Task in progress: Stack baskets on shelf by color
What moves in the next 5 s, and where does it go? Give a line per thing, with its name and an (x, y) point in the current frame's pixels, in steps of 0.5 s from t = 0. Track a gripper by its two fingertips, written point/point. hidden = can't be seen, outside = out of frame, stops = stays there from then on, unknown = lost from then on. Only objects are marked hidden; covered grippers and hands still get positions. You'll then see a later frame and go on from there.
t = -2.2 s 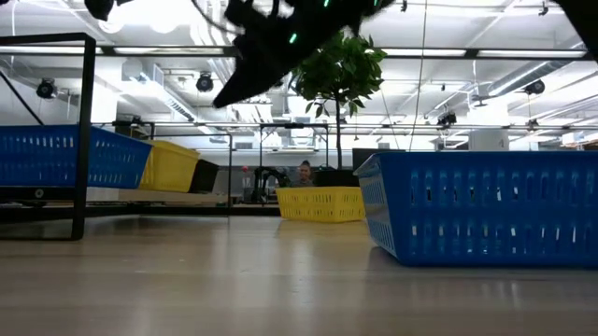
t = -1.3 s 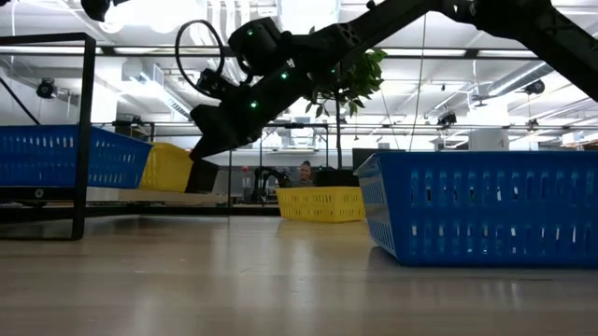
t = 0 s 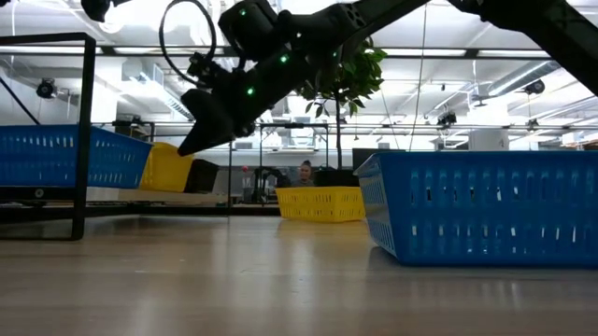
blue plastic basket: (491, 207) (491, 207) (491, 207) (491, 207) (491, 207) (491, 207) (491, 207) (491, 207) (491, 207) (498, 189) (396, 124)
robot's left gripper: outside outside outside outside outside (414, 3)/(414, 2) (483, 82)/(484, 81) (507, 129)/(538, 112) (510, 167)/(535, 157) (503, 182)/(504, 182) (394, 15)/(394, 15)
robot's right gripper: (180, 150)/(180, 150) (238, 92)/(238, 92) (348, 51)/(348, 51) (370, 29)/(370, 29) (397, 26)/(397, 26) (408, 32)/(408, 32) (410, 46)/(410, 46) stops

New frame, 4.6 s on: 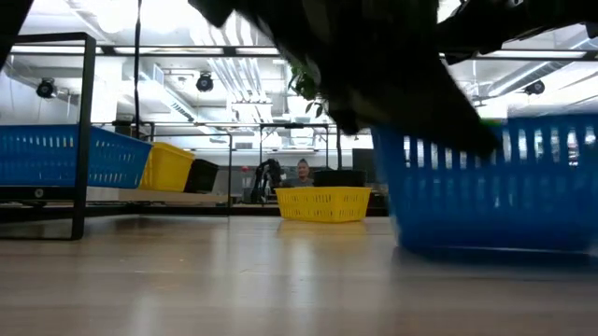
blue plastic basket: (500, 185) (370, 109) (241, 34) (146, 34) (105, 79) (88, 95) (75, 101) (67, 108) (62, 128) (58, 150) (58, 150)
robot's left gripper: (503, 154)/(503, 154) outside outside outside (66, 56)/(66, 56) (52, 65)/(52, 65) (33, 66)/(33, 66) (32, 80)/(32, 80) (29, 80)/(29, 80) (44, 82)/(17, 71) (89, 40)/(73, 31)
robot's right gripper: (410, 45)/(410, 45) (409, 44)/(409, 44) (399, 40)/(399, 40) (396, 28)/(396, 28) (396, 27)/(396, 27) (394, 31)/(394, 31) stops

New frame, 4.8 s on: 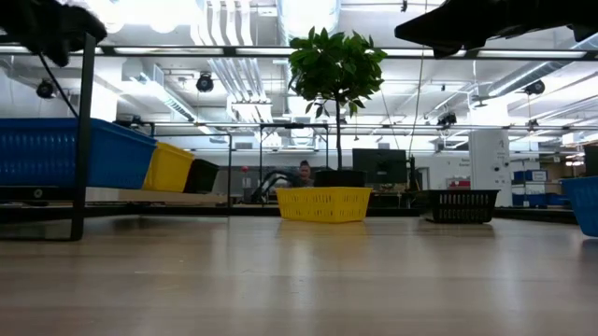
yellow plastic basket: (323, 203) (323, 203) (323, 203) (323, 203) (323, 203) (324, 203) (325, 202) (326, 201) (311, 195) (283, 165) (253, 113)
robot's left gripper: (59, 60)/(36, 48) outside outside outside outside outside outside outside outside outside outside
robot's right gripper: (395, 35)/(395, 35) (394, 35)/(394, 35) (370, 43)/(370, 43) (327, 93)/(327, 93) (317, 144)/(318, 143) (320, 180)/(324, 176) (320, 185)/(325, 182) (316, 200)/(323, 198) (317, 200)/(317, 200) (301, 164)/(301, 164) (272, 110)/(272, 110)

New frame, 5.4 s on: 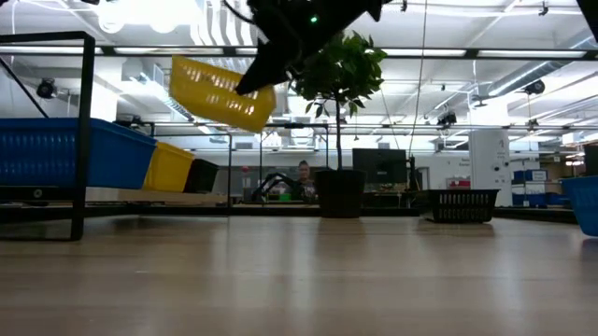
yellow plastic basket: (221, 94) (177, 114) (159, 104) (147, 113) (146, 124) (150, 151) (151, 161) stops
robot's right gripper: (239, 92)/(239, 92) (195, 114)/(195, 114) (172, 102)/(172, 102) (153, 110)/(153, 110) (152, 118)/(153, 118) (148, 117)/(156, 117) (200, 118)/(201, 118) (196, 145)/(196, 145) (196, 145)/(196, 145) (190, 145)/(190, 145) (188, 136)/(188, 136)

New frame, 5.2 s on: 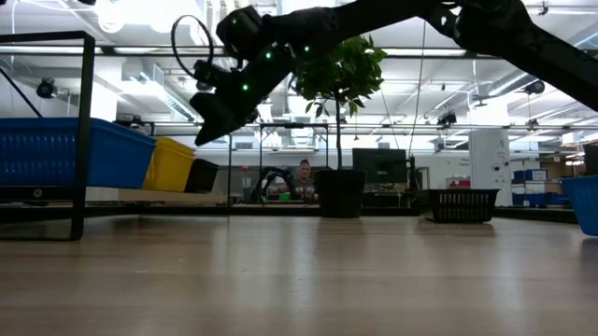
black plastic basket: (457, 205) (457, 205) (457, 205) (457, 205) (457, 205) (457, 205) (470, 206) (454, 184) (388, 133) (305, 91) (233, 89)
robot's right gripper: (195, 140)/(195, 140) (239, 86)/(239, 86) (340, 93)/(340, 93) (413, 135)/(413, 135) (426, 176)/(437, 171) (419, 200)/(434, 195) (433, 207)/(438, 205) (434, 184)/(435, 184) (379, 114)/(379, 115) (311, 62)/(311, 63) (250, 86)/(249, 86)

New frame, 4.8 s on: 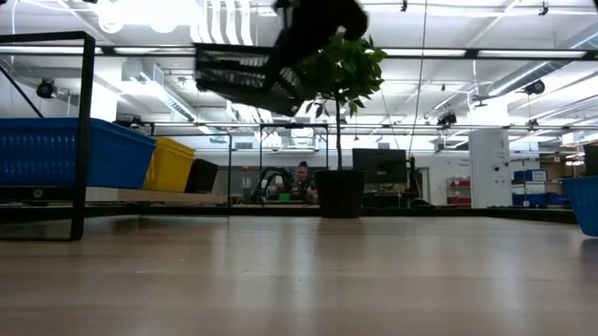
black plastic basket: (250, 78) (207, 105) (192, 110) (186, 119) (185, 130) (183, 138) (182, 140) (180, 149) (182, 166) stops
robot's right gripper: (270, 72)/(269, 72) (235, 106)/(234, 105) (211, 122)/(210, 121) (200, 125)/(200, 124) (202, 142)/(201, 141) (203, 146)/(202, 142) (201, 142)/(200, 138) (200, 141)/(199, 137) (199, 142)/(198, 136) (221, 136)/(221, 135) (215, 167)/(215, 167)

